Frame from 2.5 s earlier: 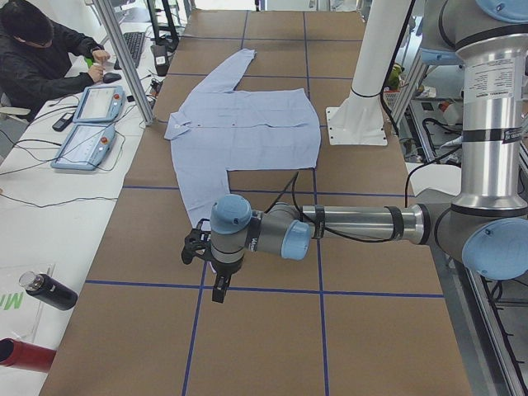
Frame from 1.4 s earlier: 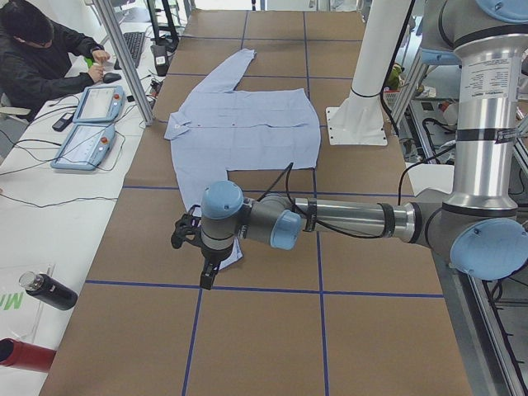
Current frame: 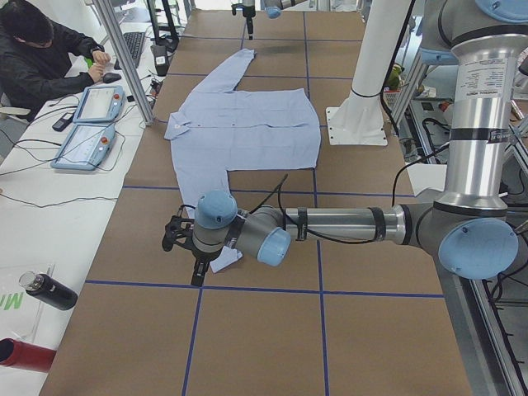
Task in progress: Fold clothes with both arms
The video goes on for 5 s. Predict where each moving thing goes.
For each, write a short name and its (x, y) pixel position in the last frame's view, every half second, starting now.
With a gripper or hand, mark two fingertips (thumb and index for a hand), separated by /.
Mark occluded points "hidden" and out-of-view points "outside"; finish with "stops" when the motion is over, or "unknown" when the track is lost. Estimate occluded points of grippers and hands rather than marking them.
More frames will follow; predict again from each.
hand on the left: (99, 64)/(105, 68) (99, 64)/(104, 68) (98, 64)/(104, 68) (98, 64)/(104, 67) (98, 64)/(104, 67) (104, 61)/(110, 65) (111, 58)/(117, 63) (103, 61)/(110, 65) (96, 64)/(102, 67) stops
robot's left gripper: (198, 279)/(207, 250) (195, 268)/(206, 241) (194, 267)/(206, 240) (195, 267)/(206, 240) (195, 268)/(207, 240) (195, 268)/(207, 240) (195, 268)/(207, 241) (198, 270)/(209, 243) stops
robot's right gripper: (251, 41)/(250, 35) (251, 48)/(250, 42) (250, 54)/(250, 48) (251, 54)/(250, 48) (252, 55)/(252, 49) (254, 56)/(253, 51) (253, 56)/(253, 52) (252, 54)/(252, 54) (247, 47)/(247, 47) (239, 39)/(239, 39) (231, 35)/(231, 35)

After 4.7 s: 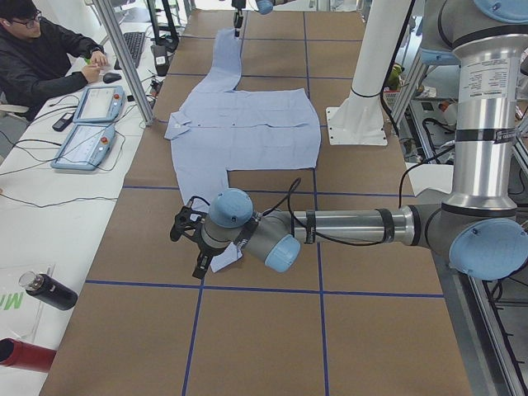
robot's right gripper: (235, 33)/(234, 33) (231, 43)/(230, 43) (225, 63)/(225, 63) (222, 77)/(221, 77) (222, 93)/(222, 92) (224, 114)/(224, 114) (226, 130)/(225, 127) (229, 133)/(224, 124) (218, 124)/(215, 115) (202, 103)/(200, 94) (200, 94)/(198, 84)

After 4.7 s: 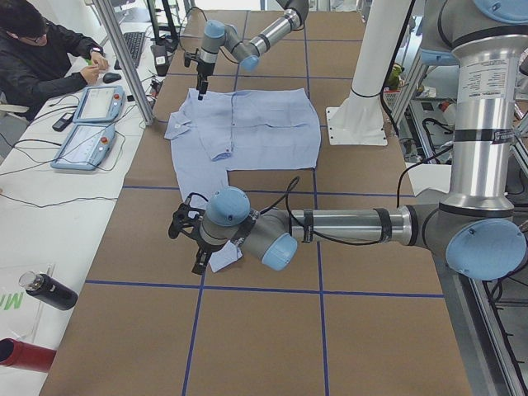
robot's left gripper: (198, 266)/(209, 238) (197, 262)/(207, 234) (196, 258)/(207, 231) (195, 257)/(207, 230) (196, 257)/(207, 230) (195, 257)/(207, 229) (196, 257)/(207, 229) (195, 256)/(207, 229) (196, 254)/(207, 227) (203, 239)/(210, 215) (207, 251)/(211, 228)
robot's right gripper: (200, 98)/(198, 89) (199, 92)/(198, 83) (199, 92)/(198, 82) (198, 96)/(197, 88) (199, 96)/(198, 91) (198, 94)/(197, 91) (196, 91)/(196, 91) (195, 86)/(195, 85) (193, 86)/(192, 80) (198, 76)/(196, 66) (210, 64)/(209, 57)

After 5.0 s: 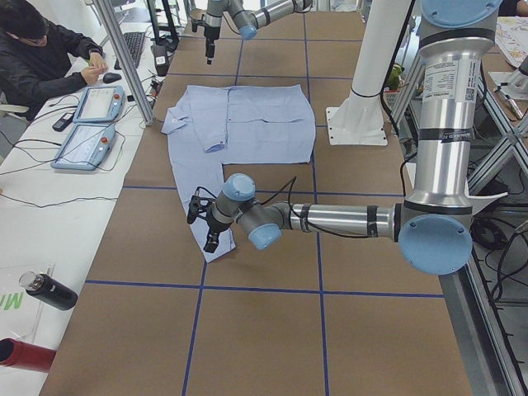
robot's left gripper: (206, 249)/(210, 226) (215, 255)/(217, 233) (219, 255)/(220, 235) (219, 257)/(221, 238) (220, 258)/(221, 242) (222, 259)/(223, 243) (223, 257)/(225, 244) (223, 251)/(224, 247) (224, 241)/(224, 240) (228, 210)/(228, 209) (214, 171)/(214, 171)
robot's right gripper: (209, 65)/(208, 57) (215, 60)/(213, 53) (215, 60)/(213, 53) (215, 60)/(213, 53) (215, 60)/(213, 53) (215, 61)/(213, 53) (215, 61)/(213, 53) (215, 61)/(214, 53) (216, 60)/(214, 53) (221, 58)/(220, 51) (235, 55)/(234, 47)

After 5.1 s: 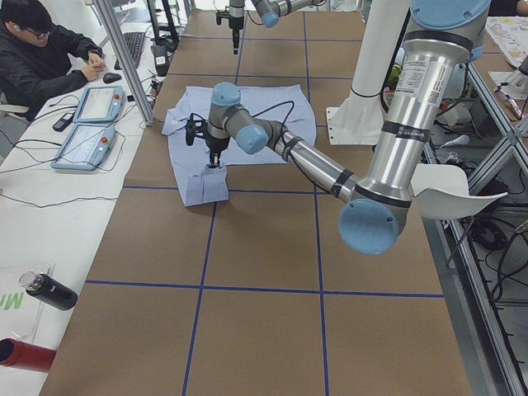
robot's left gripper: (211, 164)/(211, 163) (206, 122)/(205, 122) (207, 84)/(207, 84) (217, 74)/(217, 73) (221, 79)/(221, 78) (233, 86)/(233, 86) (241, 92)/(241, 91) (240, 89)/(238, 80) (240, 90)/(238, 72) (248, 106)/(245, 88) (261, 103)/(258, 85)
robot's right gripper: (237, 54)/(237, 46) (250, 52)/(249, 44) (254, 52)/(254, 44) (254, 52)/(254, 44) (254, 52)/(254, 44) (254, 52)/(254, 44) (254, 52)/(254, 45) (254, 52)/(254, 45) (254, 53)/(253, 45) (260, 59)/(260, 52) (279, 72)/(278, 65)

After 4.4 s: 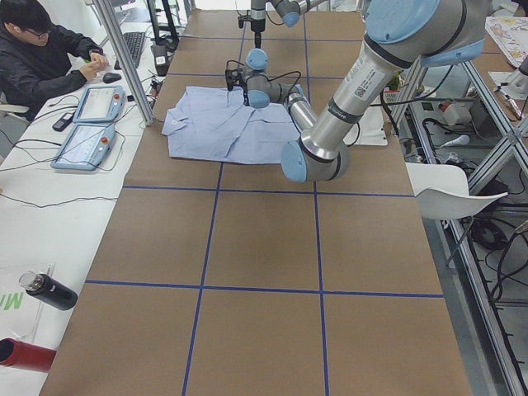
robot's left gripper: (245, 103)/(242, 85) (260, 104)/(256, 86) (262, 102)/(259, 84) (263, 102)/(259, 84) (263, 103)/(259, 84) (263, 103)/(260, 84) (263, 103)/(260, 84) (263, 103)/(260, 84) (264, 103)/(260, 84) (268, 114)/(263, 96) (286, 138)/(282, 121)
robot's right gripper: (258, 56)/(258, 49) (275, 69)/(275, 63) (290, 83)/(289, 75) (296, 87)/(294, 81) (298, 88)/(297, 83) stops

